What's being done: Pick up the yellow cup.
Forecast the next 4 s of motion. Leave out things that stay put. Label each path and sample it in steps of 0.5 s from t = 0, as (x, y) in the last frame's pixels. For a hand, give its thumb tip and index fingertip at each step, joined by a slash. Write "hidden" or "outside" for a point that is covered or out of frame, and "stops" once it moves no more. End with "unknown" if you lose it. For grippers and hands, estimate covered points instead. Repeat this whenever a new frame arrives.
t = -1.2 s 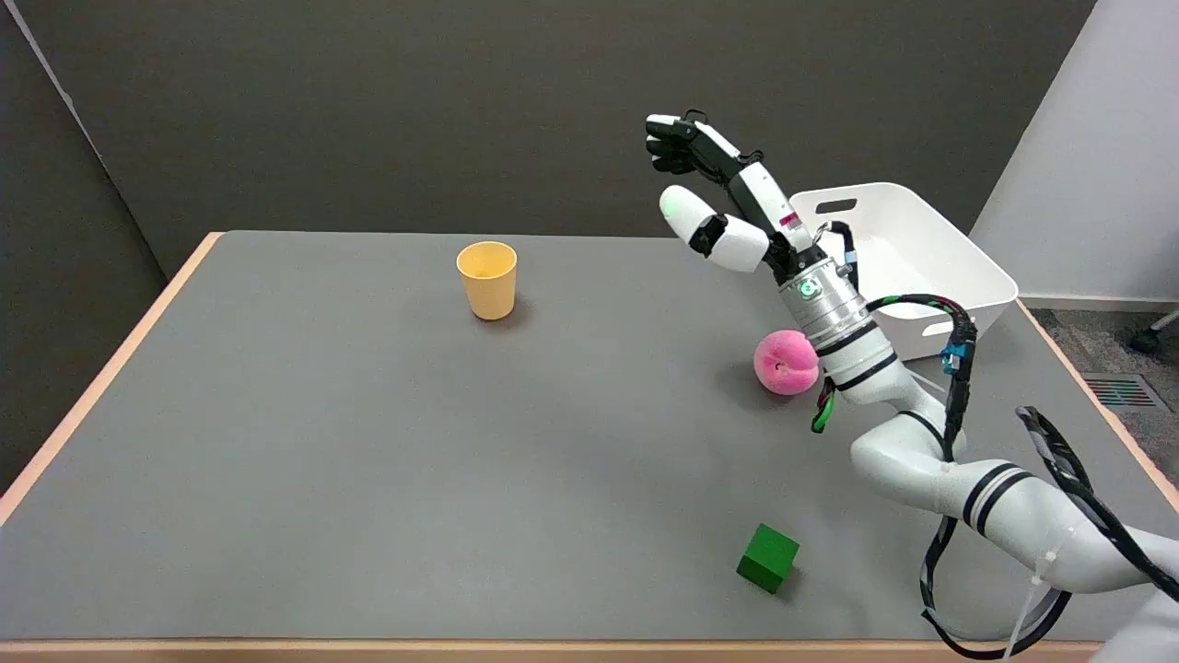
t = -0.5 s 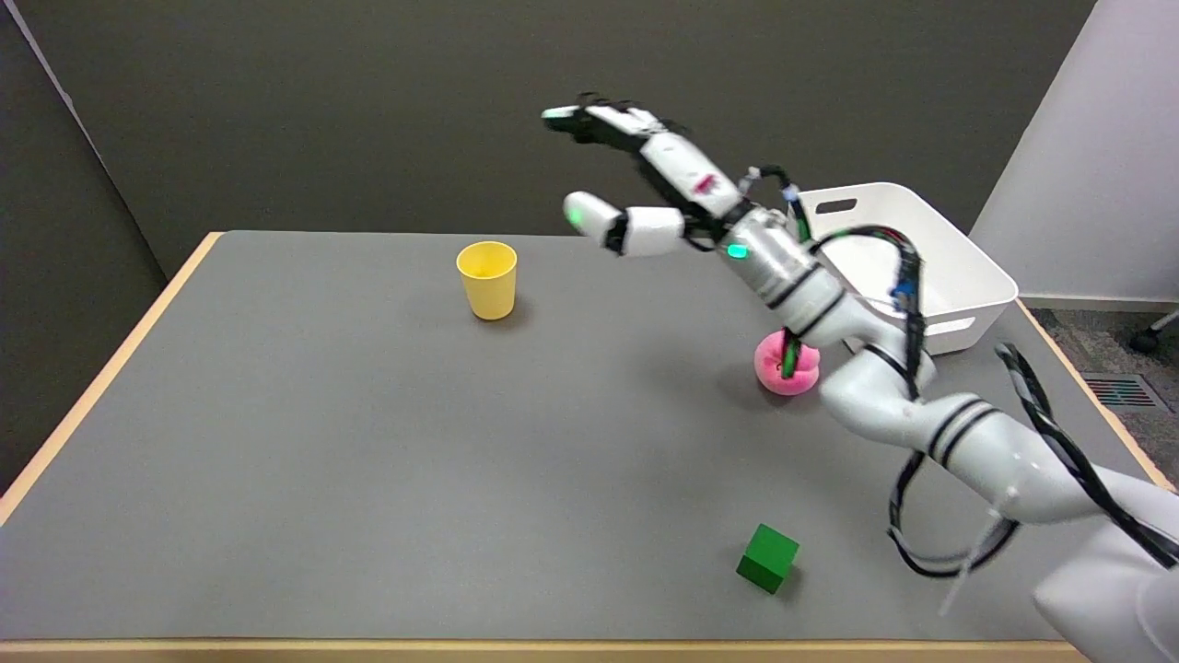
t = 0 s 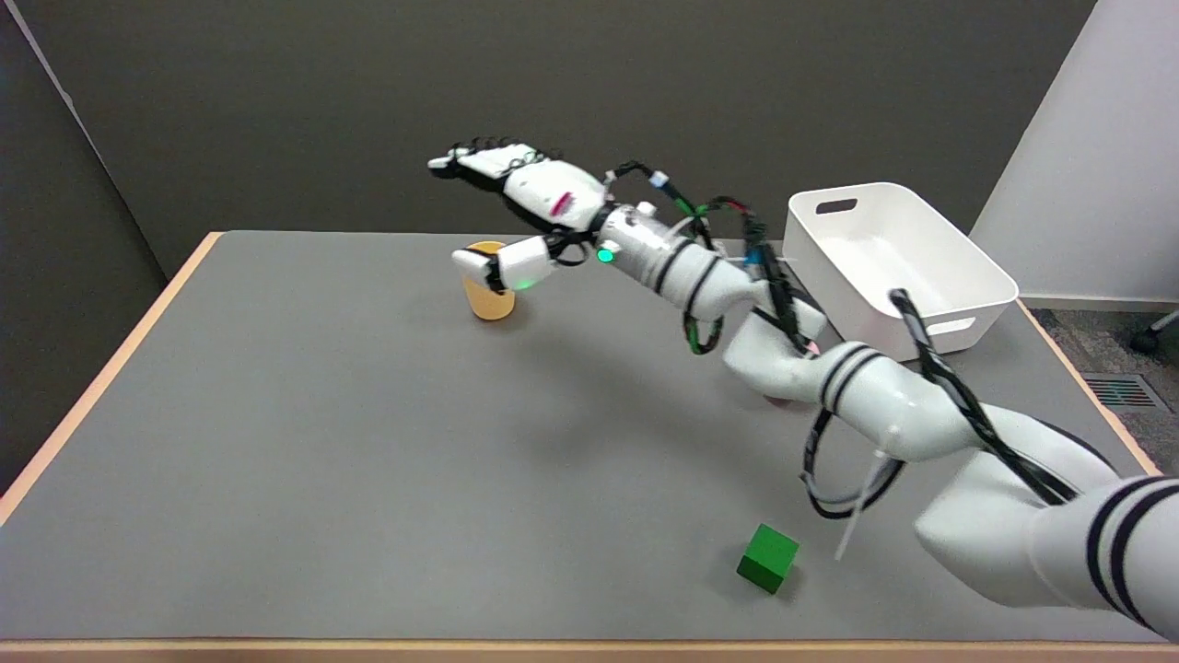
white five-fingered robot hand: (455, 256)/(431, 166) (441, 284)/(406, 192) (452, 295)/(428, 212) (462, 298)/(441, 218) (470, 300)/(450, 222) (483, 290)/(468, 227) (504, 295)/(494, 241) (507, 309)/(495, 259) (507, 317)/(492, 271)

